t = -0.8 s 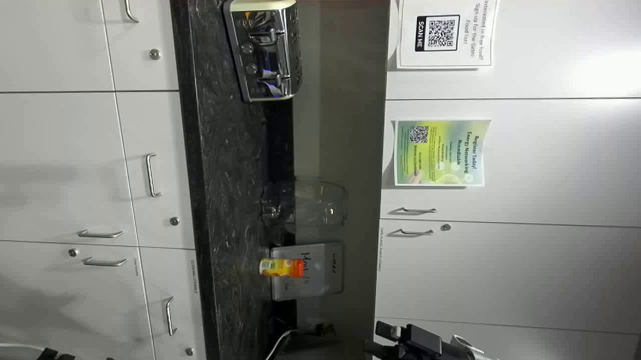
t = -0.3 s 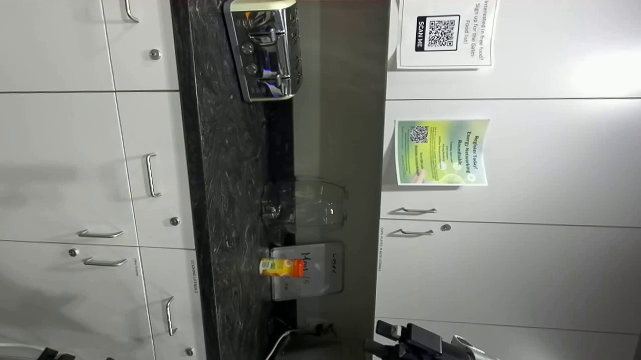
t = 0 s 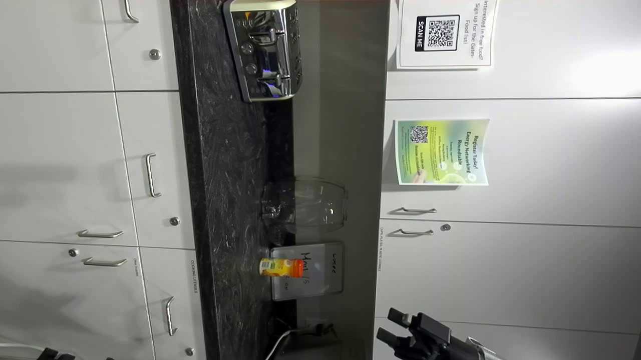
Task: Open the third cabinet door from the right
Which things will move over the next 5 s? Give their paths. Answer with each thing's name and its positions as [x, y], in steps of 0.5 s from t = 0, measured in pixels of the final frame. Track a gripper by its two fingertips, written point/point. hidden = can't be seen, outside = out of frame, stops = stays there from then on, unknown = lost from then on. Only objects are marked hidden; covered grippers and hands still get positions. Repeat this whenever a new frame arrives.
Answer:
gripper: [378, 331]/[389, 313] [425, 296]/[433, 276] [426, 267]/[430, 245] [426, 263]/[429, 242] [441, 252]/[444, 230] [441, 239]/[443, 216] [435, 228]/[437, 206] [432, 225]/[434, 203] [432, 217]/[433, 201] [429, 210]/[429, 207] [432, 211]/[432, 208]

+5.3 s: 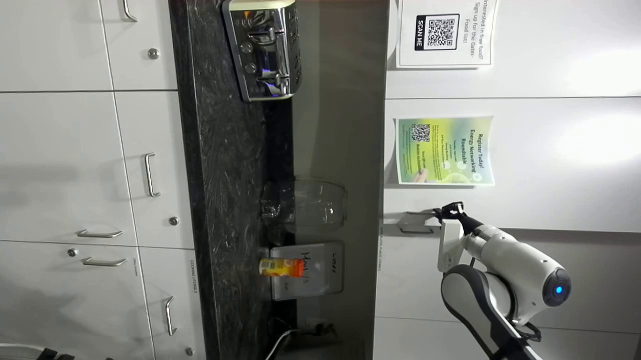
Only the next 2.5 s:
white cabinet door with green flyer: [515, 163] [516, 158] [518, 154] [519, 148] [520, 136] [521, 126]
gripper: [437, 212]/[437, 209] [451, 208]/[451, 205] [475, 171]/[476, 167] [476, 168]/[476, 145] [517, 161]/[519, 121] [536, 184]/[543, 145]

